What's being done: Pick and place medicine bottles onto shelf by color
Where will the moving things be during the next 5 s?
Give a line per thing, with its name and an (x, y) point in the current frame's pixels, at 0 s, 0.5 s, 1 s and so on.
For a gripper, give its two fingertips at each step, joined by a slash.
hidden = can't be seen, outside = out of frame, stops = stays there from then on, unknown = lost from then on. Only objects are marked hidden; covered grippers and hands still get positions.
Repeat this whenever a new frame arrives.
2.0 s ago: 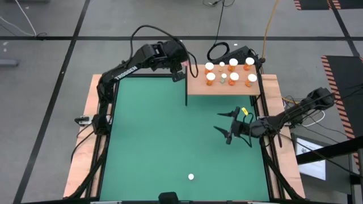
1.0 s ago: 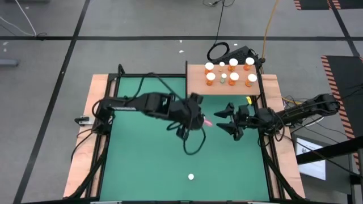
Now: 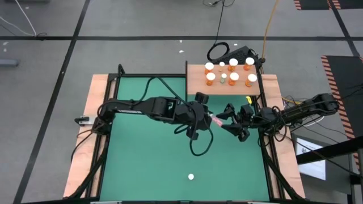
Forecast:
pink bottle with white cap: (216, 120) (214, 118) (213, 116) (214, 115) (215, 115) (216, 115) (218, 116) (223, 114) (214, 112) (202, 117) (198, 118)
robot's left gripper: (212, 113)/(211, 119) (209, 108)/(208, 114) (208, 110)/(206, 115) (208, 108)/(207, 113) (209, 108)/(208, 113) (212, 108)/(211, 117) (209, 104)/(209, 118) (201, 110)/(202, 123) (200, 111)/(201, 125) (196, 118)/(192, 133) (195, 116)/(192, 130)
robot's right gripper: (221, 125)/(216, 116) (218, 121)/(215, 111) (219, 120)/(216, 110) (216, 117)/(215, 110) (216, 117)/(215, 110) (216, 114)/(216, 112) (218, 116)/(217, 113) (228, 115)/(227, 112) (222, 113)/(222, 109) (203, 121)/(202, 116) (199, 123)/(200, 118)

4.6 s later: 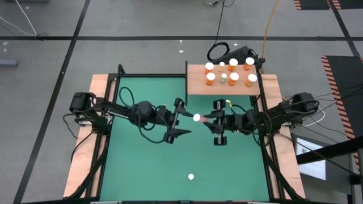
pink bottle with white cap: (200, 118) (198, 118) (195, 118) (195, 118) (194, 117) (194, 117) (194, 116) (193, 117) (193, 122) (193, 126) (191, 130)
robot's left gripper: (195, 118)/(191, 132) (195, 115)/(192, 129) (195, 116)/(194, 123) (196, 112)/(195, 122) (197, 114)/(196, 122) (197, 115)/(196, 122) (197, 115)/(196, 122) (197, 116)/(197, 120) (201, 109)/(201, 113) (196, 124)/(195, 128) (189, 129)/(189, 133)
robot's right gripper: (204, 121)/(204, 117) (199, 122)/(200, 117) (199, 121)/(200, 116) (199, 120)/(200, 116) (199, 119)/(199, 114) (197, 120)/(198, 115) (197, 120)/(197, 115) (196, 119)/(197, 114) (202, 113)/(207, 105) (205, 125)/(208, 116) (198, 133)/(200, 125)

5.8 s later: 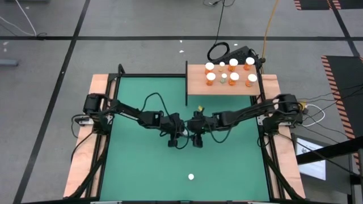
pink bottle with white cap: (185, 134) (185, 138) (185, 138) (185, 138) (184, 138) (185, 138) (185, 138) (185, 138) (185, 138) (187, 138) (192, 138)
robot's left gripper: (183, 133)/(183, 136) (182, 137)/(182, 141) (182, 138)/(182, 141) (182, 138)/(182, 141) (181, 139)/(181, 142) (182, 139)/(182, 142) (183, 138)/(183, 142) (184, 138)/(184, 142) (184, 139)/(184, 142) (185, 137)/(185, 142) (181, 123)/(184, 135)
robot's right gripper: (186, 136)/(186, 127) (183, 139)/(183, 130) (184, 140)/(184, 131) (183, 141)/(184, 133) (183, 139)/(183, 134) (183, 141)/(183, 136) (183, 140)/(183, 136) (182, 140)/(182, 134) (183, 140)/(183, 135) (183, 141)/(183, 136) (191, 139)/(191, 135)

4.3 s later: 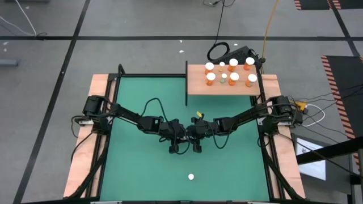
pink bottle with white cap: (185, 138) (190, 138) (194, 127) (191, 102) (190, 72) (194, 63) (196, 65) (196, 67) stops
robot's left gripper: (184, 139)/(184, 142) (185, 131)/(186, 142) (180, 121)/(182, 131) (182, 128)/(184, 137) (180, 126)/(183, 134) (181, 127)/(185, 135) stops
robot's right gripper: (183, 140)/(183, 136) (187, 140)/(187, 136) (197, 133)/(197, 128) (192, 105)/(192, 100) (188, 71)/(189, 67) (194, 63)/(194, 59) (196, 68)/(196, 64) (195, 69)/(196, 65) (195, 70)/(195, 67) (195, 73)/(196, 68) (194, 72)/(194, 65)

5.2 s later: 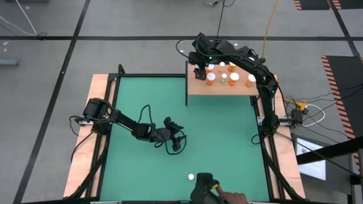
robot's left gripper: (184, 128)/(186, 136) (184, 133)/(186, 141) (182, 147)/(183, 156) (182, 169)/(181, 179) (182, 174)/(181, 184) (181, 172)/(181, 182) (182, 168)/(182, 178) (182, 167)/(182, 177) (183, 166)/(183, 175) stops
robot's right gripper: (194, 72)/(194, 64) (196, 74)/(196, 64) (207, 105)/(208, 94) (202, 130)/(202, 120) (196, 162)/(196, 152) (191, 182)/(190, 170) (190, 183)/(189, 169) (185, 183)/(185, 170) (188, 181)/(189, 168) (189, 181)/(190, 169) (192, 182)/(192, 173)

